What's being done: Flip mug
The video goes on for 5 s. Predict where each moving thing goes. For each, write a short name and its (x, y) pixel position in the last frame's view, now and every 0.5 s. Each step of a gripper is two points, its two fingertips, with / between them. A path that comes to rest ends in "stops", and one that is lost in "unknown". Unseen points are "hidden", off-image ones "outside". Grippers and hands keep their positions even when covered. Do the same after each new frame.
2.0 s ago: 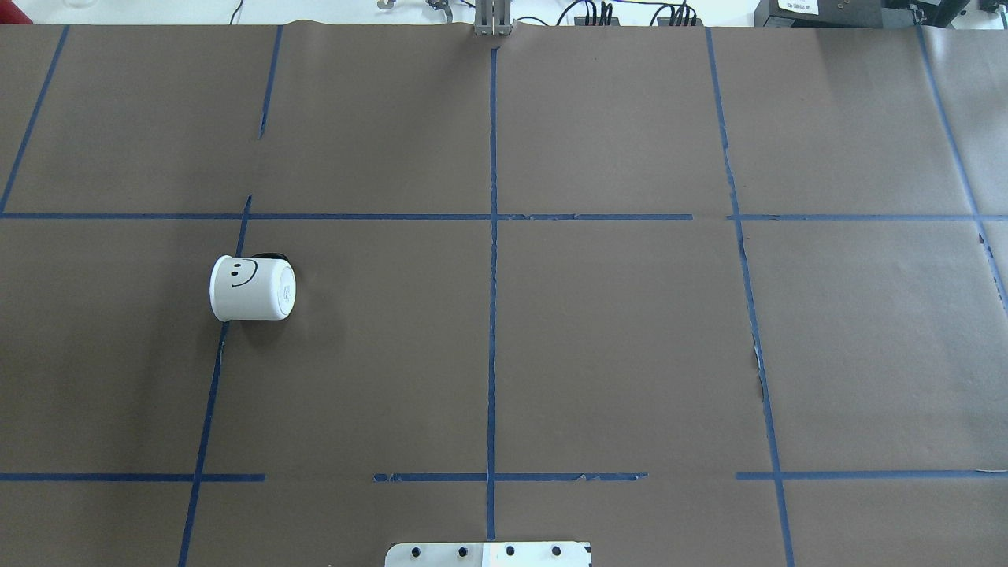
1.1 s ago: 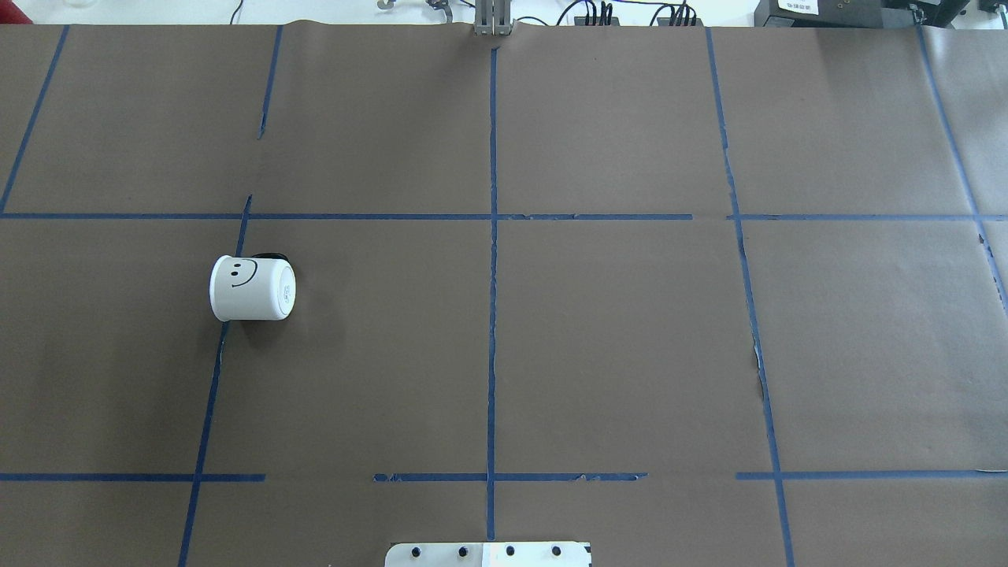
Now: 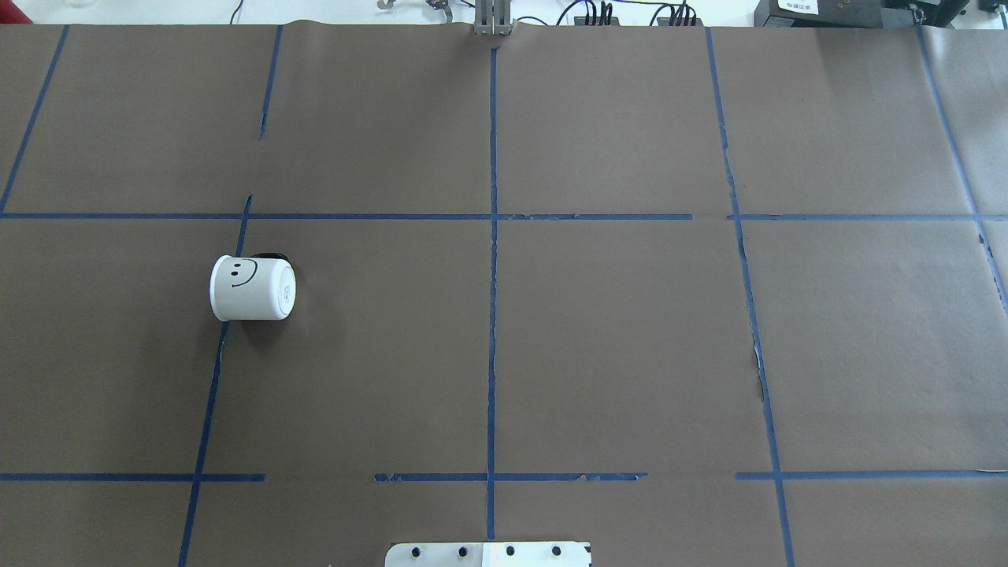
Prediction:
white smiley mug with black handle: (252, 288) (252, 288) (252, 288) (252, 288) (252, 288) (252, 288) (252, 288) (259, 293) (254, 294) (278, 286) (353, 257)
robot's left gripper: outside outside/(39, 210) (65, 241)/(99, 222) (124, 252)/(145, 218) (179, 256)/(189, 221) (208, 275)/(217, 242) (233, 290)/(242, 259) (252, 283)/(256, 268) (252, 276)/(253, 274) (273, 265)/(274, 263) (350, 234)/(352, 231)

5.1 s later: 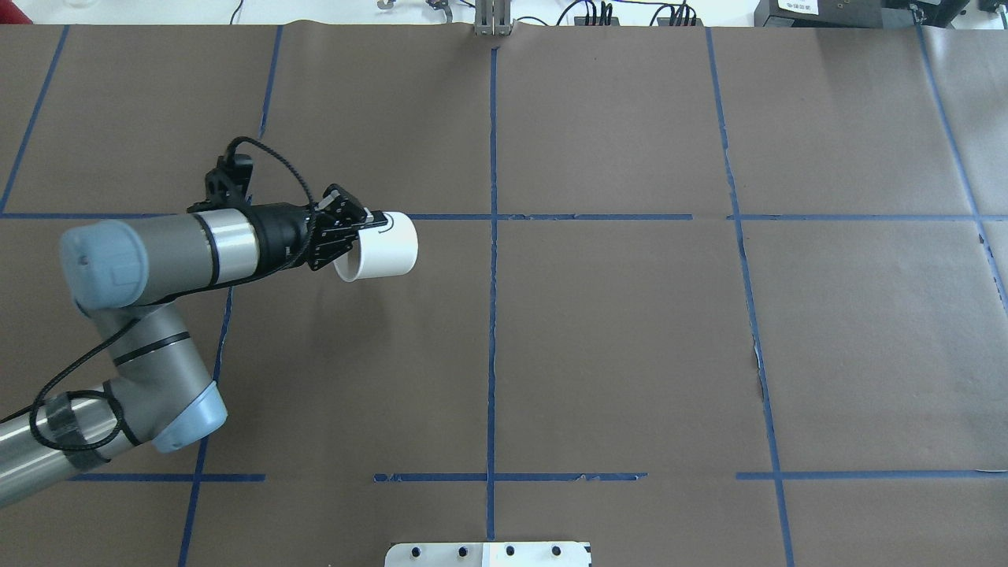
white smiley mug with black handle: (376, 247) (420, 250) (463, 252) (480, 268) hidden hidden (487, 298) stops
robot's left gripper: (378, 223)/(380, 220) (445, 205)/(448, 202) (485, 232)/(488, 229) (503, 261)/(507, 259) (506, 282)/(509, 280) (499, 287)/(515, 278) (477, 283)/(527, 256) (401, 228)/(466, 206) (239, 159)/(312, 151) (20, 114)/(94, 124) outside

